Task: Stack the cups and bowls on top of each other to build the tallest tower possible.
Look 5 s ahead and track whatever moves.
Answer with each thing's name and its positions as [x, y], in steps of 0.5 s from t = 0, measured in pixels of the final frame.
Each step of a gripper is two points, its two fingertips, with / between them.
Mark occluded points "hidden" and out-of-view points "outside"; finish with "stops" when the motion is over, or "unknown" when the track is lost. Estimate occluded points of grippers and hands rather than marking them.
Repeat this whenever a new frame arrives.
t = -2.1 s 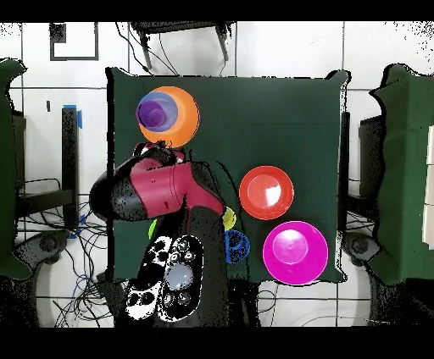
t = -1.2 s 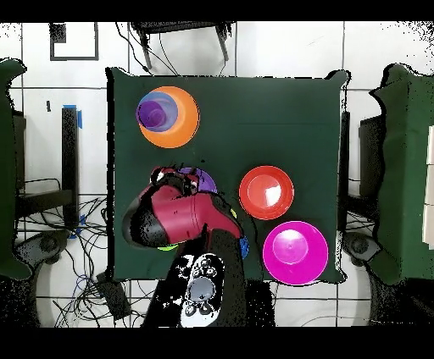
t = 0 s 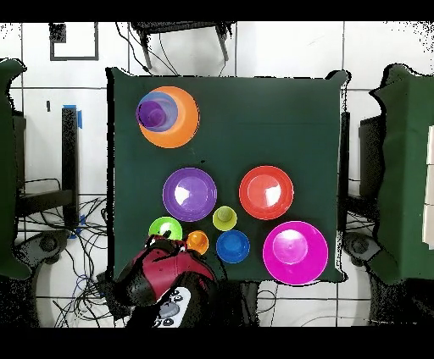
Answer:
green cup: [165, 233] [165, 233] [165, 233] [162, 234] [158, 235] [157, 237] [158, 238] stops
gripper: [171, 231]/[184, 235] [161, 236]/[173, 240] [153, 237]/[165, 240] [154, 236]/[165, 240] [151, 236]/[162, 239] [146, 230]/[158, 233] [145, 224]/[157, 228] [144, 218]/[157, 221] [144, 218]/[156, 222] [146, 222]/[157, 226] [147, 221]/[159, 225]

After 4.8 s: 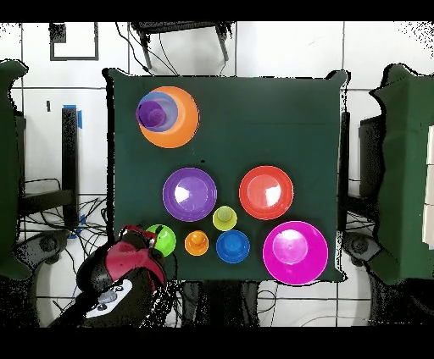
green cup: [159, 240] [159, 240] [160, 240] [161, 240] [161, 243] [164, 249] [167, 253] [167, 253] [168, 254] [173, 258] [178, 261]
gripper: [146, 221]/[158, 225] [149, 220]/[160, 224] [150, 219]/[162, 223] [150, 217]/[162, 221] [147, 218]/[158, 223] [143, 230]/[154, 234] [147, 232]/[158, 237] [149, 233]/[160, 237] [153, 238]/[164, 242] [160, 248]/[168, 253] [164, 253]/[164, 253]

